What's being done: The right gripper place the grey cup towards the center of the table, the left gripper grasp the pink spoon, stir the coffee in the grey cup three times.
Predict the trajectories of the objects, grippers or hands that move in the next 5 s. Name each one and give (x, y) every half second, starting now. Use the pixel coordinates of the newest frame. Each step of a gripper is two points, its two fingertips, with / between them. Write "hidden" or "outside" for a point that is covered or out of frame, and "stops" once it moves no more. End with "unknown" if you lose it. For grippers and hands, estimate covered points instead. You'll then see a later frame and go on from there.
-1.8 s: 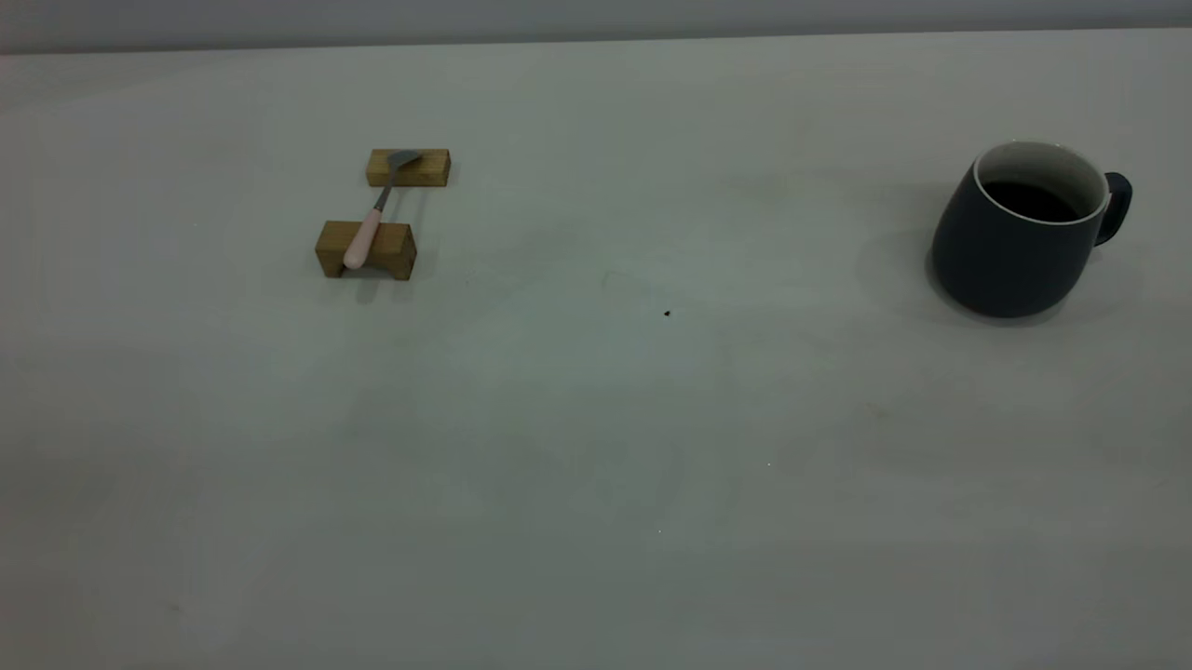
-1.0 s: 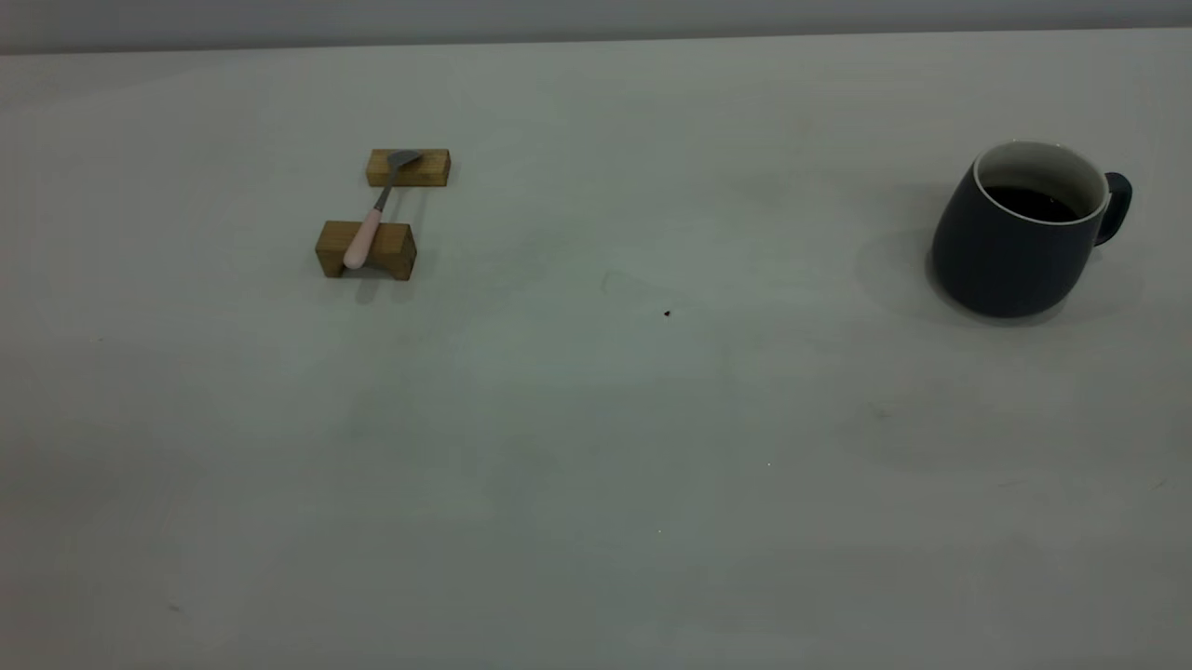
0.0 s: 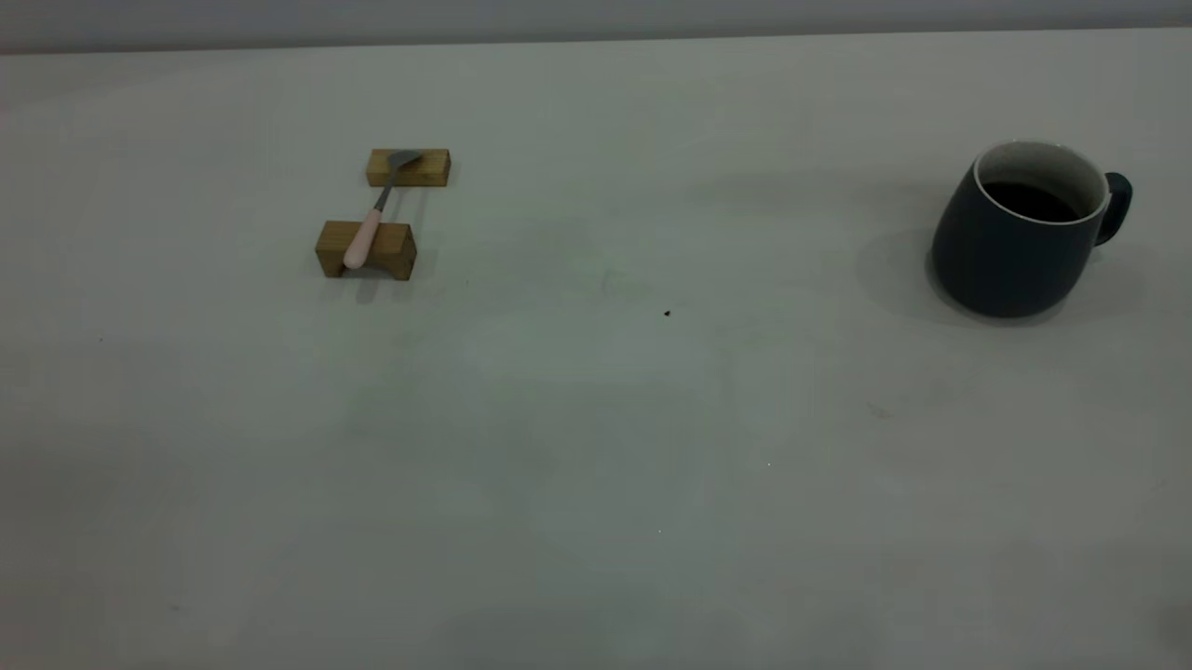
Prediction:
dark grey cup of coffee: (1022, 229) (1022, 229) (1022, 229) (1022, 229) (948, 237) (855, 247) (764, 254) (682, 248) (652, 246) stops
robot's right gripper: outside outside (1187, 207)/outside (1152, 232)/(1143, 156) (1110, 247)/(1083, 180) (989, 255)/(983, 227) (822, 269)/(823, 244) (724, 261)/(737, 233) (697, 213)/(749, 152) outside outside

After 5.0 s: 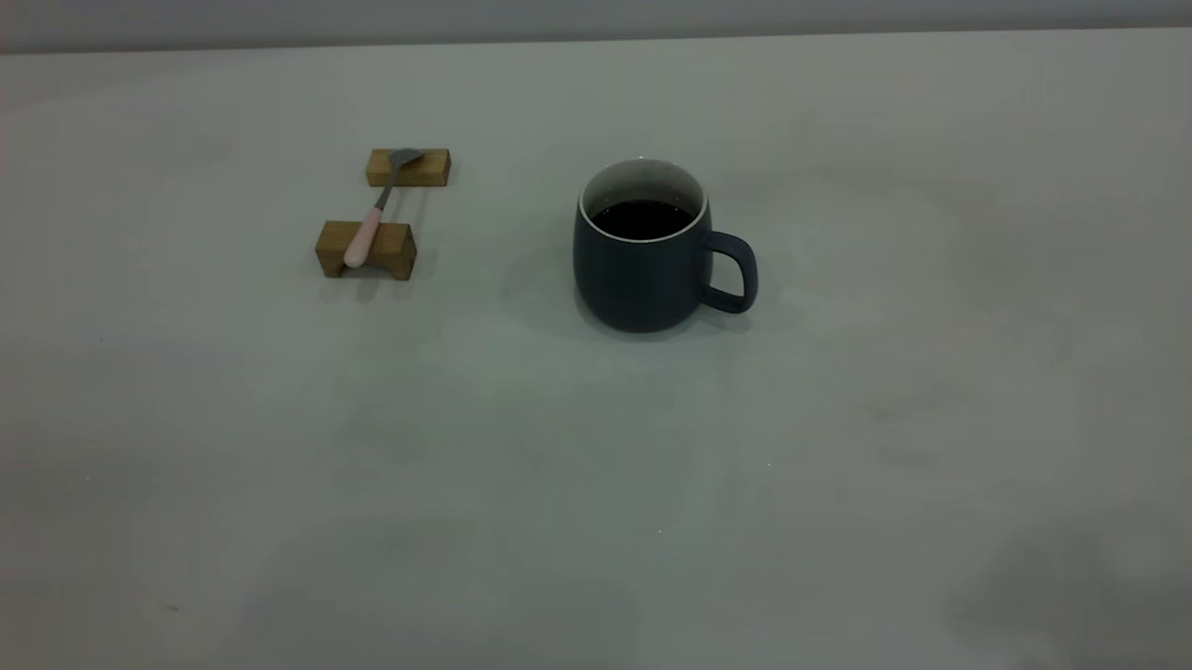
pink-handled spoon: (380, 208) (380, 208) (380, 208) (380, 208) (380, 208) (380, 208) (380, 208) (380, 208) (380, 208) (383, 207) (377, 123)
robot's left gripper: outside outside outside outside outside outside outside (212, 189)/(314, 196) (306, 246)/(390, 250) (360, 277)/(410, 278) (359, 204)/(382, 202)

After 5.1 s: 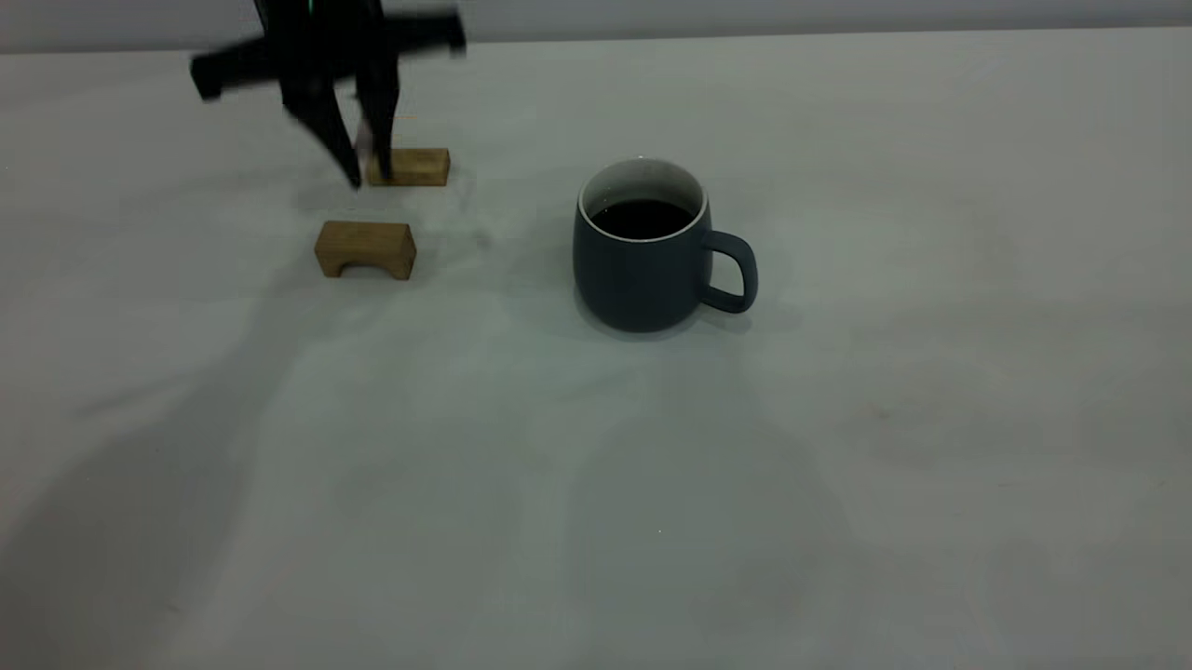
pink-handled spoon: (376, 108) (541, 34) (635, 94) (679, 161) (669, 170) (648, 167) (628, 164) (644, 165) (661, 167) (673, 182) (679, 214)
robot's left gripper: (362, 183)/(387, 179) outside (730, 2)/outside (727, 115)/(733, 99) (726, 137)/(729, 127) (742, 102)/(746, 88) (687, 92)/(691, 80) (752, 120)/(755, 109) (705, 108)/(709, 95) (758, 119)/(766, 102) (707, 145)/(739, 100)

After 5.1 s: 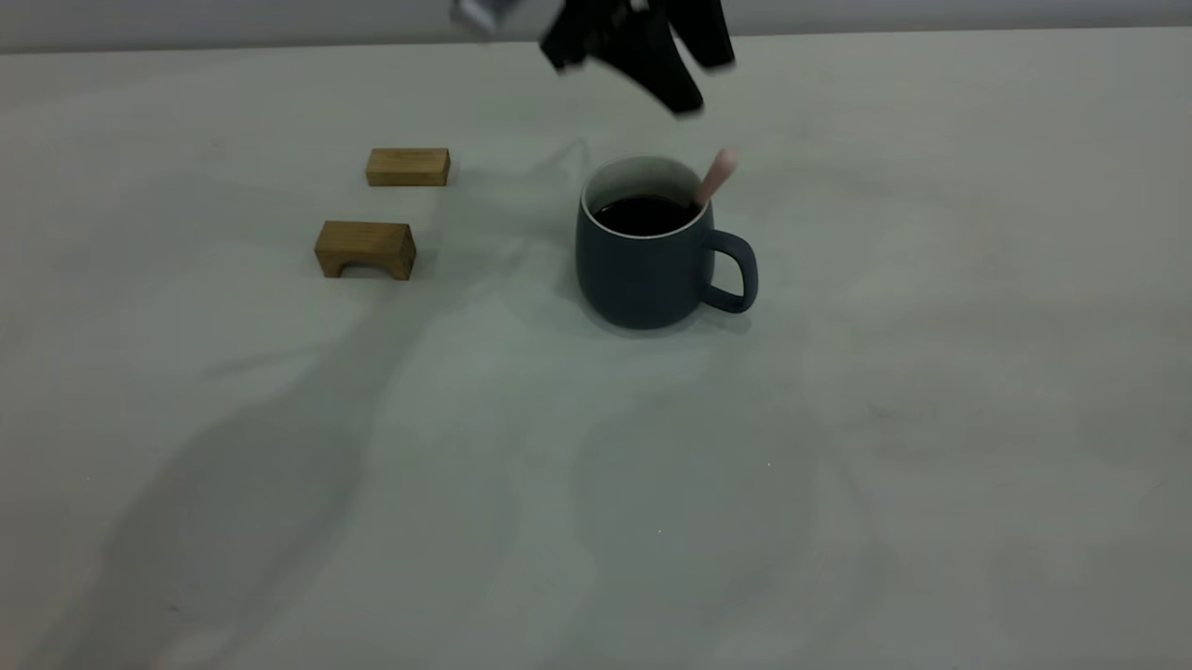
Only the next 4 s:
pink-handled spoon: (680, 220) (650, 240) stops
robot's left gripper: (693, 109)/(726, 63) outside outside outside outside outside outside stops

